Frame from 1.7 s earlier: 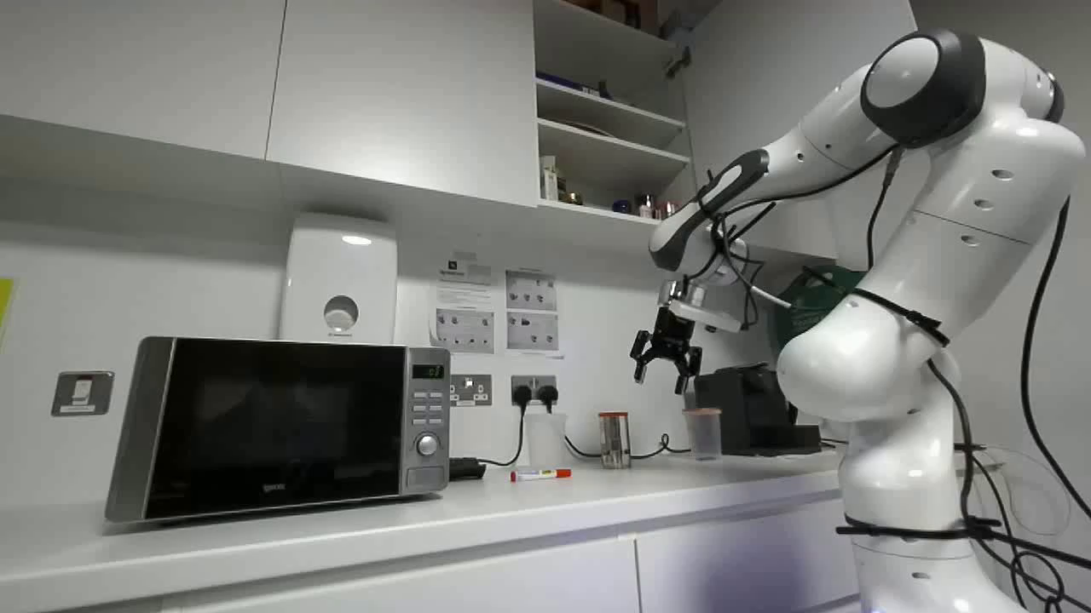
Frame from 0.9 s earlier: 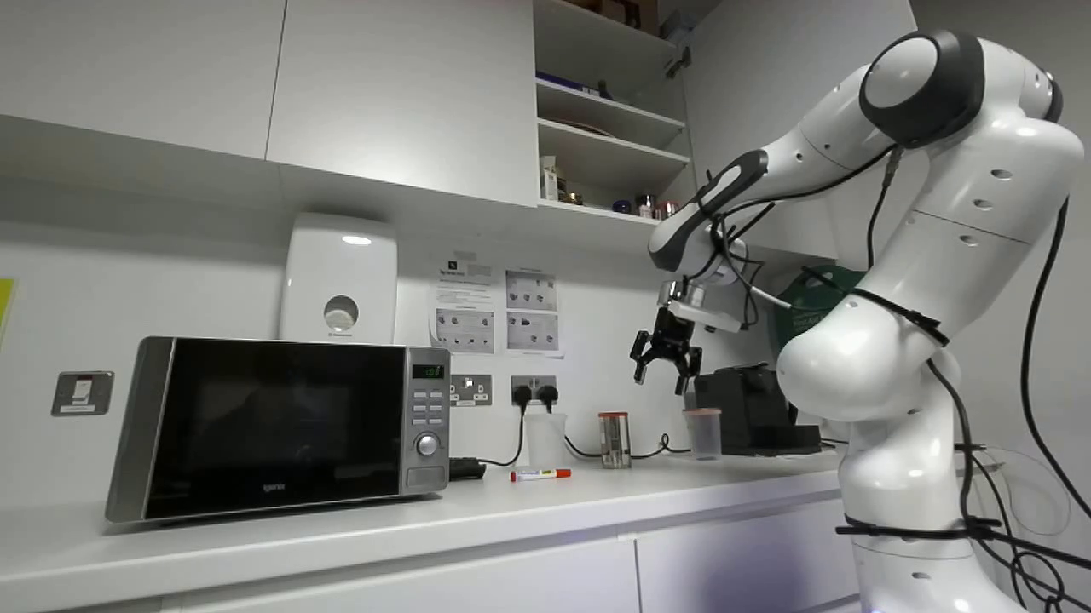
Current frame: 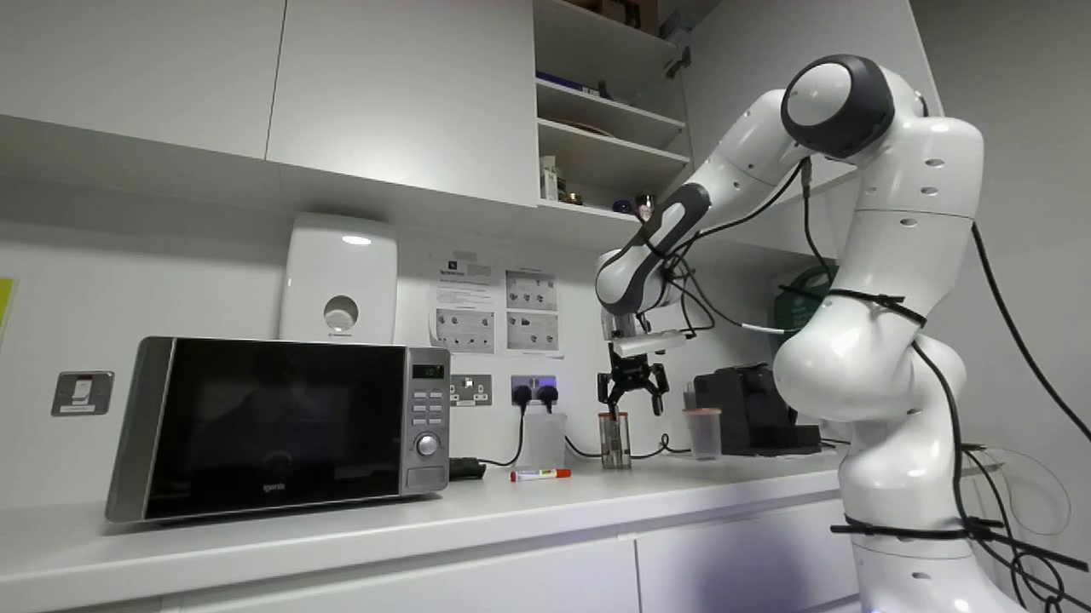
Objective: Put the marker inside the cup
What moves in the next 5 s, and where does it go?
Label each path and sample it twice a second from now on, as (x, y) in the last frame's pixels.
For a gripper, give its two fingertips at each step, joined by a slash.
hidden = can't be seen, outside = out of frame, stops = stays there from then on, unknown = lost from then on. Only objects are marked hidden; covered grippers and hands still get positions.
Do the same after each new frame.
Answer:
gripper: (655, 415)/(618, 423) (649, 416)/(612, 425) (630, 426)/(592, 434) (601, 436)/(561, 443) (598, 445)/(558, 451) (578, 442)/(539, 445) (579, 444)/(539, 448) (570, 453)/(531, 457) (558, 456)/(522, 457) (556, 464)/(523, 463) (556, 470)/(524, 469)

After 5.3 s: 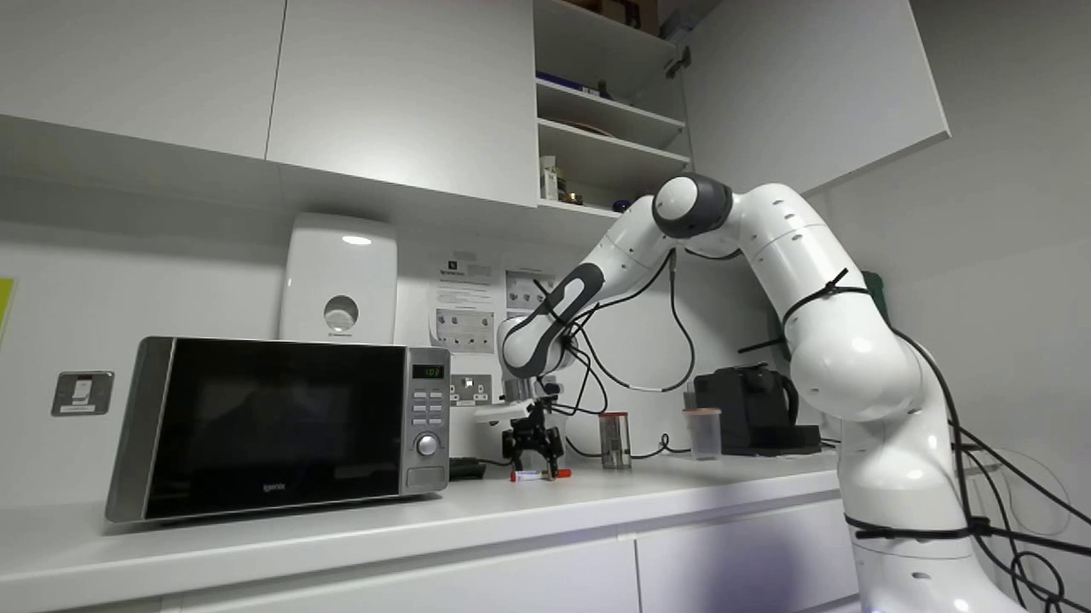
white marker with orange cap: (540, 475) (536, 474) (530, 473) (530, 473) (532, 458) (533, 436) (535, 424) (536, 414) (538, 405) stops
gripper: (552, 478)/(521, 477) (540, 477)/(517, 475) (531, 476)/(524, 475) (533, 476)/(526, 475) (536, 460)/(528, 460) (537, 438)/(529, 438) (542, 422)/(535, 423) (545, 412)/(537, 413) (546, 404)/(539, 406) stops

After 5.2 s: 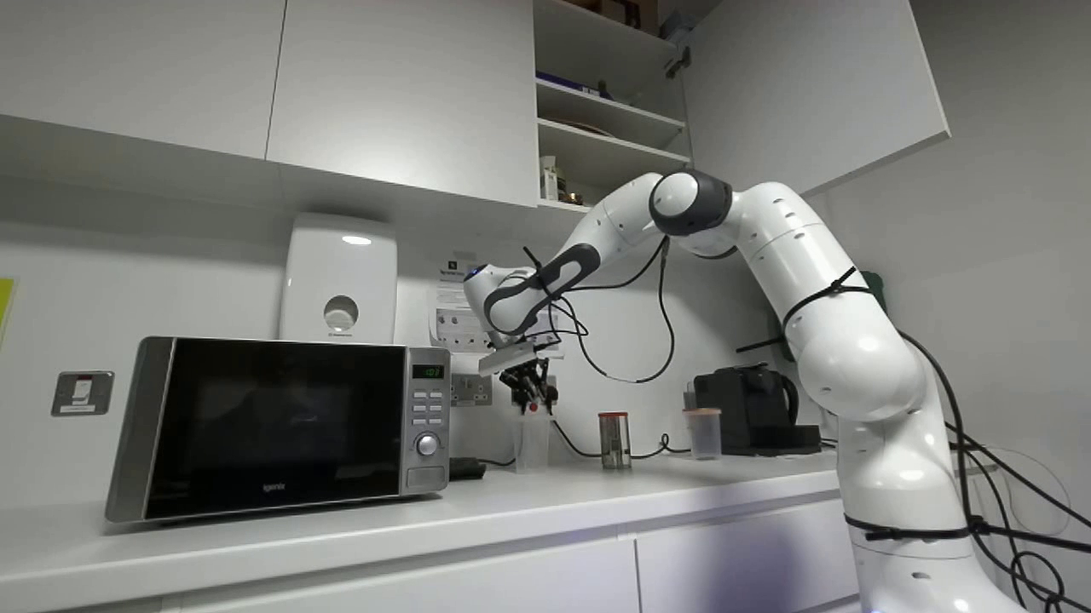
white marker with orange cap: (537, 402) (537, 402) (538, 404) (536, 408) (534, 410) (533, 413) (532, 415) (530, 429) (528, 444) stops
gripper: (543, 397)/(536, 399) (543, 396)/(536, 398) (546, 400)/(539, 402) (545, 405)/(538, 408) (546, 395)/(539, 398) (542, 398)/(536, 401) (541, 405)/(535, 408) (543, 407)/(532, 412) (544, 407)/(530, 413) (542, 401)/(513, 413) (523, 387)/(490, 391)

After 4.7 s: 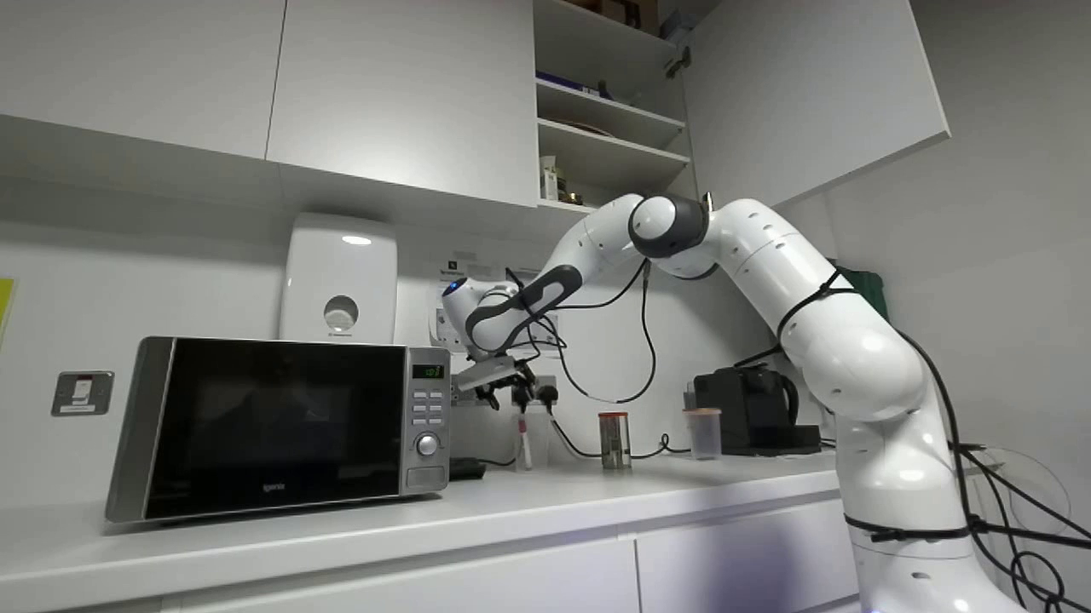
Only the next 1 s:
gripper: (532, 399)/(501, 408) (519, 389)/(486, 390) (517, 397)/(482, 395)

